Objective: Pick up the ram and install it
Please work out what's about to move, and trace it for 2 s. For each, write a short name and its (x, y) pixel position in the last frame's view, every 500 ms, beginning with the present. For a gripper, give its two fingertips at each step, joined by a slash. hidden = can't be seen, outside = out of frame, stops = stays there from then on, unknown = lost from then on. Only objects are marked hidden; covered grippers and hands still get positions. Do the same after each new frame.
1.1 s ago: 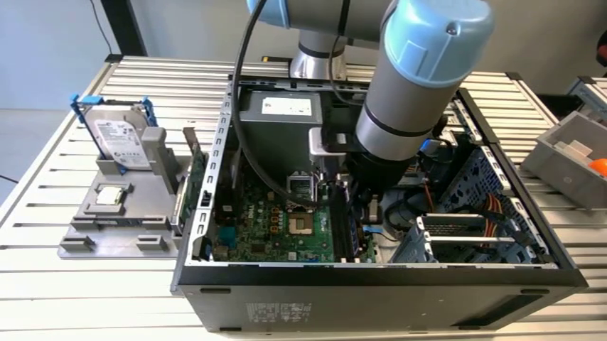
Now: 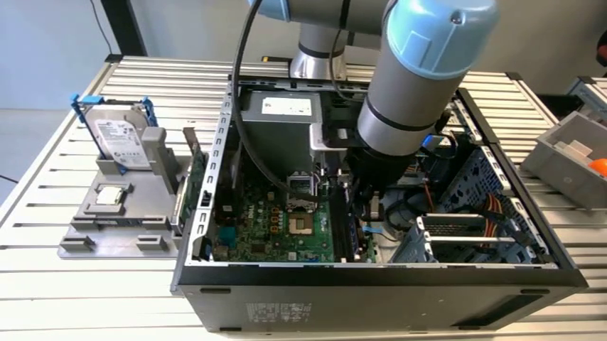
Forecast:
gripper: (354, 209)/(354, 209) (357, 200)/(357, 200) (360, 192)/(360, 192) (363, 182)/(363, 182) (365, 178)/(365, 178)

